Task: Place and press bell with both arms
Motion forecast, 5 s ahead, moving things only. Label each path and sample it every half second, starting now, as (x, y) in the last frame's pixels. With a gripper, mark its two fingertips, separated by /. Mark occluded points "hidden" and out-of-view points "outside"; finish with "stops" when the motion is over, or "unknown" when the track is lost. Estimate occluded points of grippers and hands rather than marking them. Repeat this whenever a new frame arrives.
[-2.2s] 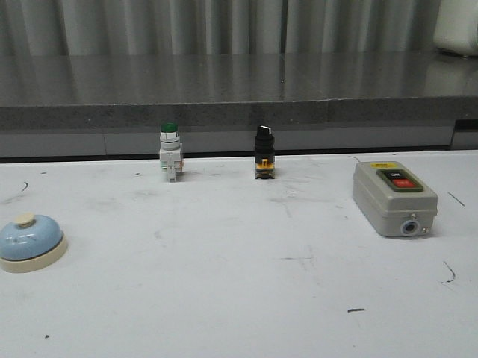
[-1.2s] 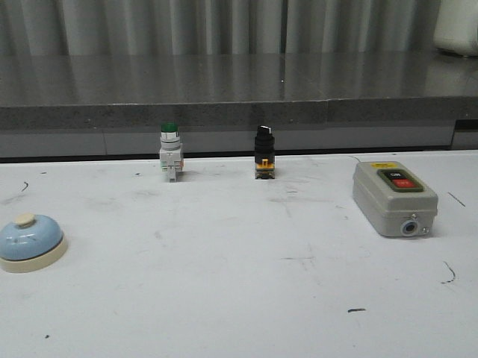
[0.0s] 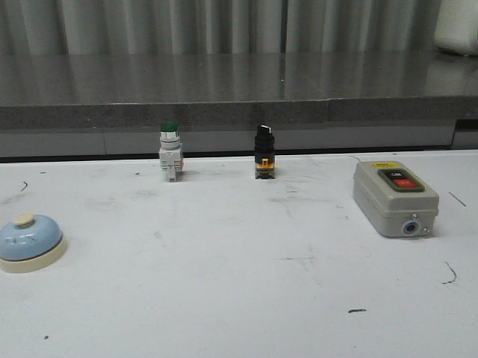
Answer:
blue call bell with cream base: (31, 244) (31, 244) (31, 244) (31, 244) (31, 244) (31, 244) (36, 244) (50, 214) (136, 162) (199, 188) (210, 203)
robot's left gripper: outside outside outside outside outside/(19, 160) (12, 224)/(68, 230) (13, 249)/(59, 256) (23, 236)/(62, 241) (124, 143)/(158, 148) (201, 184)/(233, 194) (200, 204)/(232, 215)

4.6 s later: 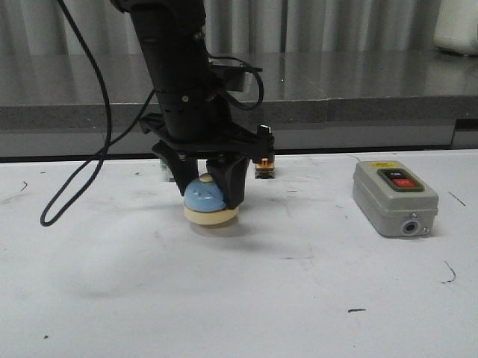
blue call bell with cream base: (211, 200) (210, 204) (210, 209) (210, 213) stops
robot's left gripper: (202, 194)/(234, 205) (200, 204)/(234, 216) (201, 174)/(241, 186) (191, 157)/(193, 158) (142, 125)/(142, 125) outside outside stops
robot's right gripper: outside outside outside outside outside outside outside outside outside (464, 19)/(464, 19) (256, 116)/(256, 116)

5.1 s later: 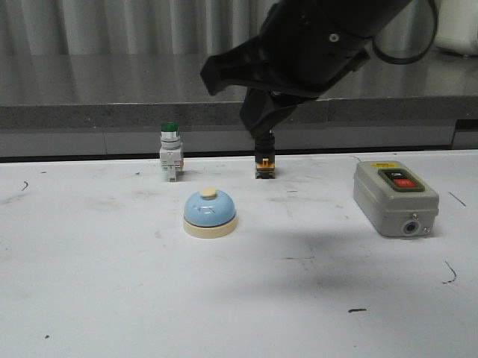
robot's right gripper: (246, 121)/(246, 121) (202, 160)/(202, 160) (201, 180)/(201, 180) (198, 176)/(198, 176) (196, 183)/(196, 183) (191, 137)/(191, 137) (271, 102)/(271, 102) outside outside stops

